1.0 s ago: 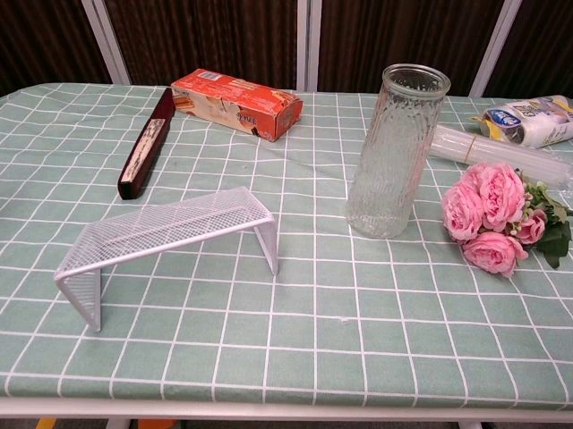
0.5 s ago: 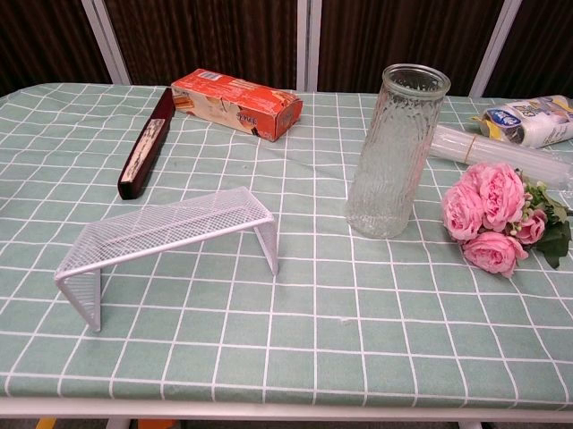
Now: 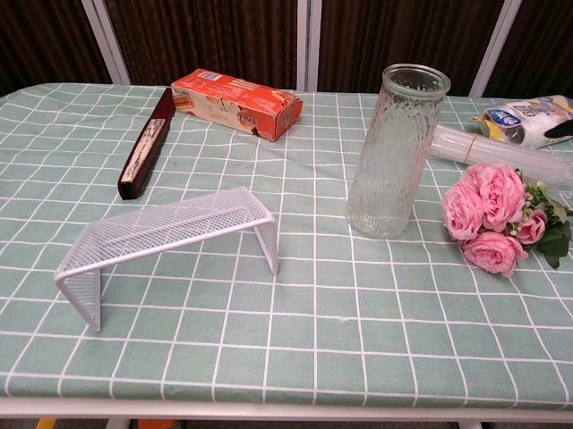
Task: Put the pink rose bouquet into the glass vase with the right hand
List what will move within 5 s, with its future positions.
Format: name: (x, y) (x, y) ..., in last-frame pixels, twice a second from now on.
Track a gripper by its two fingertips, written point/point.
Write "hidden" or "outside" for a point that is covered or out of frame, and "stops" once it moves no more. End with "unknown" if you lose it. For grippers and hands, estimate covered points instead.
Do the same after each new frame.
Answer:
pink rose bouquet: (508, 217) (508, 217) (514, 217) (526, 159) (536, 55) (481, 15) (419, 17) (426, 18) (427, 19) (423, 34) (433, 42)
right gripper: (544, 135)/(571, 206) (460, 164)/(524, 248) (479, 177)/(510, 222) (519, 128)/(534, 152) outside outside outside outside outside (426, 1)/(435, 0) outside

